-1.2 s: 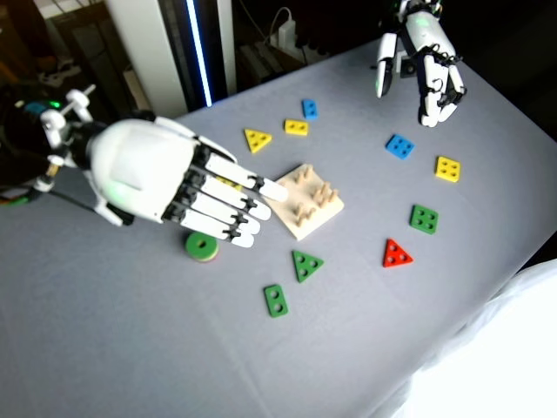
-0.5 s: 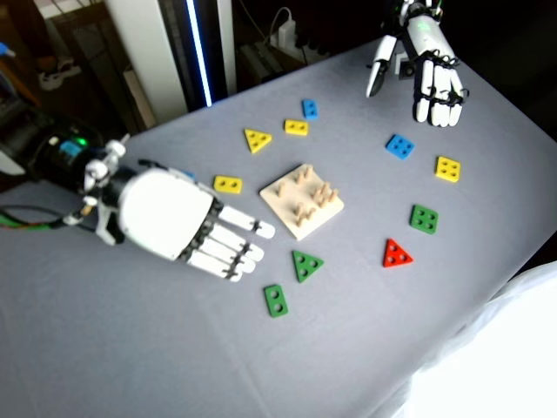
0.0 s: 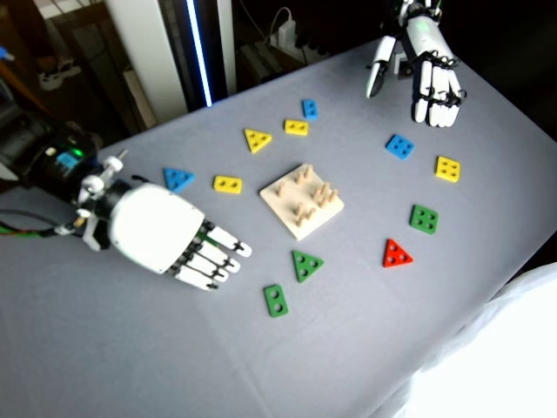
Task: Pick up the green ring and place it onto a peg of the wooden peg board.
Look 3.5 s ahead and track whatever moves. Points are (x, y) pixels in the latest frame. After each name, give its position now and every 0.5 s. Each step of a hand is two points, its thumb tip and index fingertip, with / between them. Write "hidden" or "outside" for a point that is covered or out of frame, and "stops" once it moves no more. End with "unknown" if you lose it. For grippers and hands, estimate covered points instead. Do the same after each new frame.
green ring: (202, 246) hidden hidden hidden hidden hidden (281, 187) (281, 187)
left robot hand: (197, 223)/(250, 253) (192, 233)/(232, 254) (199, 223)/(229, 241) (250, 181)/(279, 187) (266, 173)/(294, 175) (272, 174)/(301, 173) (274, 173)/(309, 173) (280, 152)/(329, 153)
right robot hand: (368, 97)/(419, 121) (370, 99)/(416, 123) (366, 100)/(410, 125) stops

